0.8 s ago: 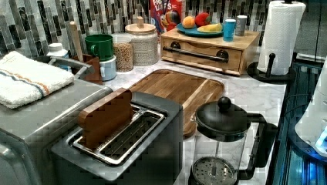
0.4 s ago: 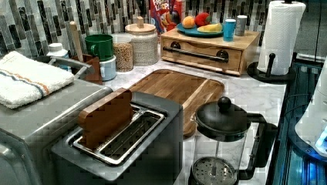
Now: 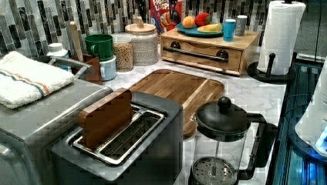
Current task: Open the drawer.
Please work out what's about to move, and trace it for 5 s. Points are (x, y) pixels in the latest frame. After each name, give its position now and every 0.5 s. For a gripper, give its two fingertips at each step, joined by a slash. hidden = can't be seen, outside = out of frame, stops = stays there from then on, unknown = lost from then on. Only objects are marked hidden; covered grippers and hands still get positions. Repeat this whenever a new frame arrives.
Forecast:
black robot gripper: (146, 23)/(172, 18) (157, 33)/(176, 26) (167, 32)/(181, 24) (176, 32)/(187, 24) (180, 42)/(190, 34) (184, 53)/(194, 45) (184, 61)/(193, 52) (185, 67)/(194, 58) (184, 67)/(193, 59) (181, 68)/(190, 60) (177, 70)/(188, 62)

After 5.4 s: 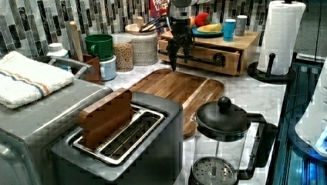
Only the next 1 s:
wooden drawer with black handle: (204, 52) (198, 57) (192, 63)
black robot gripper: (174, 71)/(185, 63) (165, 77)/(178, 69) (156, 83)/(171, 75)

